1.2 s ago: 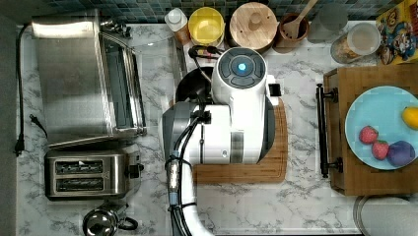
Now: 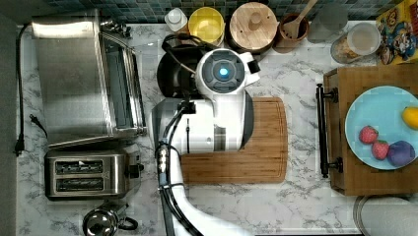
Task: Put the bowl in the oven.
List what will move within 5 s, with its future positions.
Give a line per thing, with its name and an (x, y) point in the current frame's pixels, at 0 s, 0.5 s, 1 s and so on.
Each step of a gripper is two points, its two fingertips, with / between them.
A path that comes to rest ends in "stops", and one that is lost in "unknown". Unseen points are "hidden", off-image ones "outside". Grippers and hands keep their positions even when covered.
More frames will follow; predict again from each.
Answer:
black bowl: (185, 72) (163, 81) (146, 83) (131, 83) (125, 82) hidden hidden hidden hidden hidden hidden
gripper: (214, 88)/(208, 85) (192, 93)/(187, 91) (170, 90)/(165, 89) (160, 89)/(155, 89) (143, 83)/(138, 82) (134, 84)/(129, 82) (132, 88)/(124, 86) (134, 88)/(119, 82) (142, 78)/(127, 70) (144, 69)/(128, 61) (144, 72)/(127, 64)

